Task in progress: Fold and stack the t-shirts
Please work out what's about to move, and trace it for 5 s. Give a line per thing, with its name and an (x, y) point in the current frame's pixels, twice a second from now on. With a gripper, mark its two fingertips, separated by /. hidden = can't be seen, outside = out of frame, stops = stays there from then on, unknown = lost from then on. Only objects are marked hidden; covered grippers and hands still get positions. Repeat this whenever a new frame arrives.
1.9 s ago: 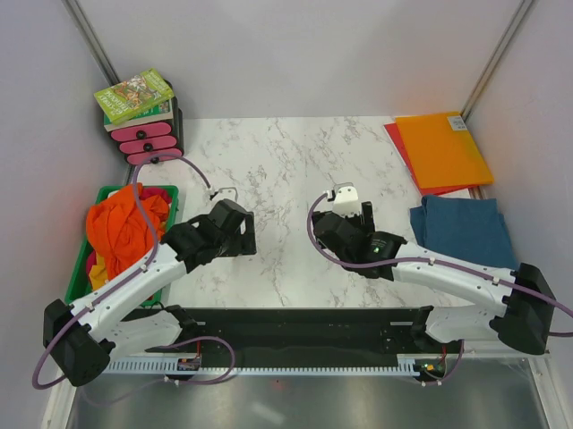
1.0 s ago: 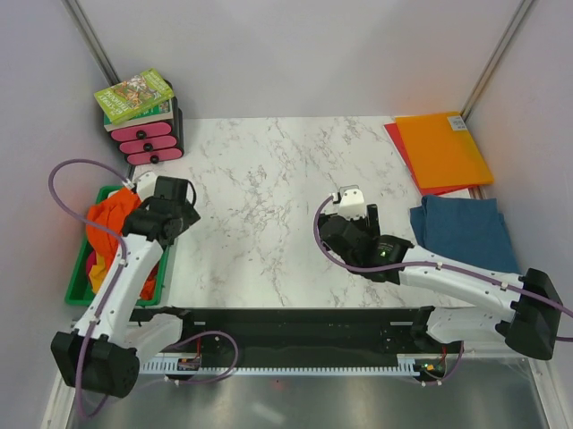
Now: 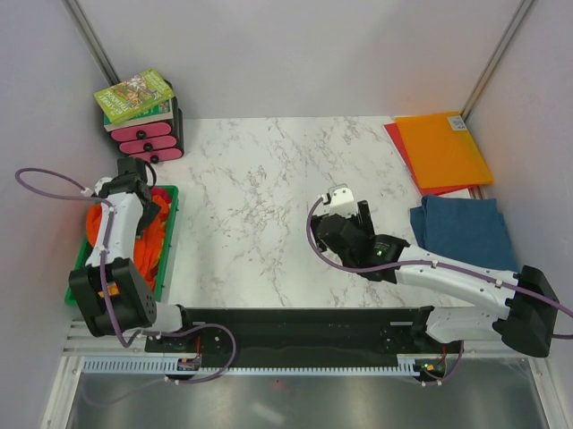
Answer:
orange t-shirt: (127, 232) (127, 232) (127, 232) (142, 227) (224, 223) (260, 236) stops
robot's left gripper: (139, 237)/(150, 221) (138, 237)/(151, 220) (136, 243)/(137, 241) (160, 210)/(160, 210) (248, 192)/(248, 192) (257, 223)/(287, 226) (230, 225)/(260, 220) (198, 214)/(227, 204) (191, 215)/(220, 216) (196, 207)/(223, 211) (193, 203)/(221, 206)
robot's right gripper: (323, 230)/(354, 221) (319, 232)/(350, 222) (316, 231)/(347, 221) (311, 233)/(342, 223) (311, 220)/(344, 211) (316, 220)/(349, 212) (305, 240)/(335, 231) (310, 228)/(341, 220) (316, 221)/(348, 213) (310, 227)/(341, 219) (303, 223)/(333, 215)

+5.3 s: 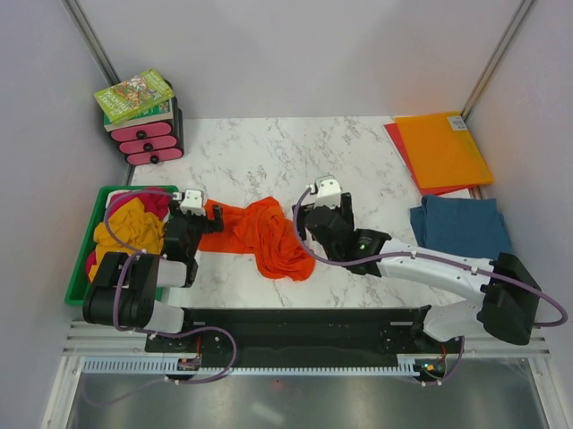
orange t-shirt: (261, 237) (261, 237) (261, 237) (261, 237) (261, 237) (259, 234) (254, 228) (254, 227) (255, 227) (256, 218) (257, 142)
robot's left gripper: (193, 203)/(221, 206) (193, 203)/(221, 206) (200, 178)/(227, 186) (184, 206)/(213, 214) (186, 215)/(214, 222) (187, 219)/(213, 224) (192, 231)/(215, 235) (187, 229)/(203, 230) (198, 237)/(204, 237) (202, 234)/(202, 234) (135, 128)/(135, 128)
robot's right gripper: (302, 218)/(333, 211) (300, 225)/(330, 219) (297, 230)/(326, 224) (317, 263)/(325, 261) (290, 281)/(305, 274) (298, 269)/(298, 269) (308, 232)/(308, 232) (315, 231)/(315, 231) (318, 231)/(318, 231) (328, 222)/(328, 222) (394, 132)/(394, 132)

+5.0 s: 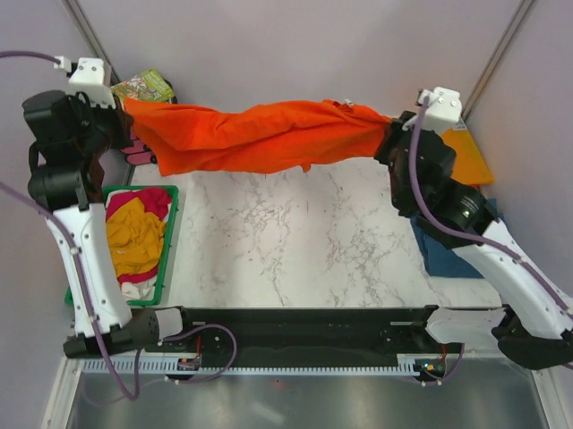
orange t-shirt: (256, 137) (264, 194) (286, 189) (274, 141) (286, 188) (276, 167) (277, 187) (287, 148) (291, 194) (282, 200) (283, 198)
robot's left gripper: (134, 117)/(134, 117) (124, 121)/(124, 121) (156, 140)/(156, 140) (165, 120)/(165, 120) (172, 160)/(172, 160) (154, 142)/(154, 142) (162, 126)/(162, 126) (180, 119)/(180, 119) (181, 164)/(181, 164) (180, 158)/(200, 157) (167, 158)/(196, 157)
robot's right gripper: (387, 125)/(387, 125) (428, 129)/(428, 129) (402, 139)/(402, 139) (391, 120)/(391, 120) (390, 153)/(390, 153) (411, 144)/(411, 144) (401, 138)/(401, 138) (387, 115)/(387, 115) (396, 164)/(396, 164) (372, 153)/(385, 153) (375, 178)/(390, 181)

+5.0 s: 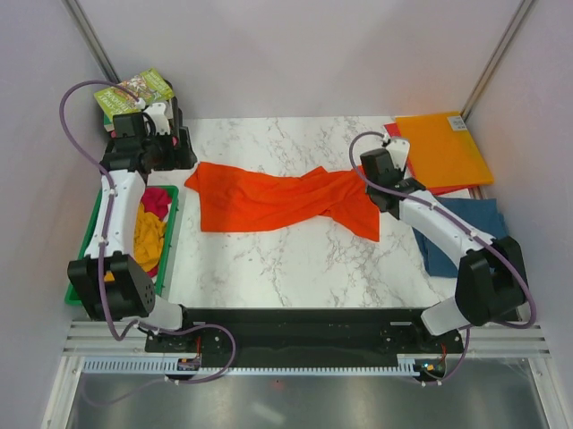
robot's left gripper: (167, 159)/(196, 159) (176, 191)/(202, 191) (177, 197)/(204, 196) (179, 201)/(205, 200) (180, 203)/(206, 202) (181, 204)/(206, 203) (181, 205)/(207, 205) (185, 214)/(209, 213) (197, 236)/(215, 234) (204, 232)/(208, 231) (207, 227)/(207, 227)
robot's right gripper: (377, 185)/(389, 188) (375, 226)/(382, 229) (374, 237)/(383, 241) (369, 234)/(382, 240) (364, 233)/(380, 240) (367, 234)/(378, 239) (372, 236)/(372, 236) (375, 242)/(375, 242) stops

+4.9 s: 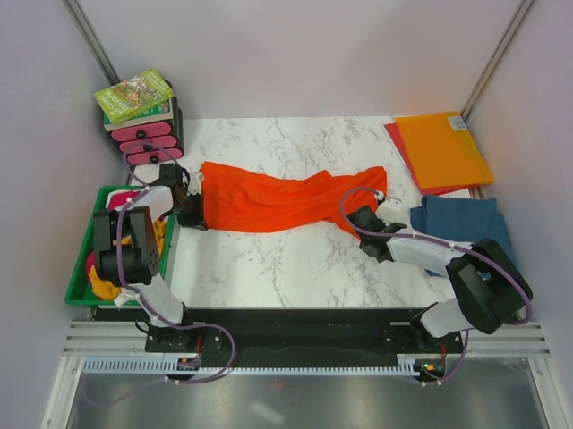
orange t-shirt: (286, 199) (293, 195) (293, 195) (293, 196) (293, 196) (293, 196) (293, 195) (292, 198) (289, 204) (287, 209) (287, 218)
robot's left gripper: (207, 228)/(207, 228) (204, 185)/(204, 185) (206, 172)/(218, 170) (205, 192)/(218, 190) (206, 184)/(219, 182) (214, 188)/(221, 188) (219, 189)/(219, 189) (190, 143)/(190, 143) (140, 132)/(140, 132) (79, 172)/(79, 172) (161, 124)/(161, 124)
robot's right gripper: (375, 244)/(375, 244) (375, 244)/(375, 244) (371, 240)/(371, 240) (367, 238)/(367, 238) (365, 236)/(365, 236) (364, 234)/(364, 234) (363, 233)/(363, 233) (383, 177)/(383, 177) (482, 112)/(482, 112) (533, 112)/(533, 112) (441, 91)/(441, 91)

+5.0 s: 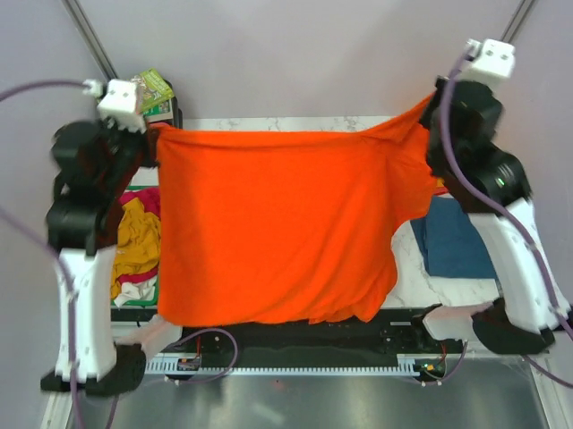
orange t-shirt: (285, 222) (315, 183) (326, 192) (296, 258) (302, 254) (299, 222) (296, 206) (293, 209) (295, 218) stops
robot's left gripper: (156, 128)/(156, 128) (136, 97)/(136, 97) (85, 195)/(85, 195) (168, 170)/(168, 170) (214, 191)/(214, 191) (206, 152)/(206, 152) (206, 153)/(206, 153) (195, 144)/(195, 144) (198, 164)/(198, 164) (200, 181)/(200, 181) (198, 159)/(198, 159)
robot's right gripper: (445, 93)/(445, 93) (434, 84)/(434, 84) (555, 105)/(555, 105) (433, 138)/(433, 138) (381, 155)/(381, 155) (370, 116)/(370, 116) (364, 121)/(364, 121) (382, 137)/(382, 137) (383, 187)/(383, 187) (375, 196)/(375, 196) (371, 199)/(371, 199)

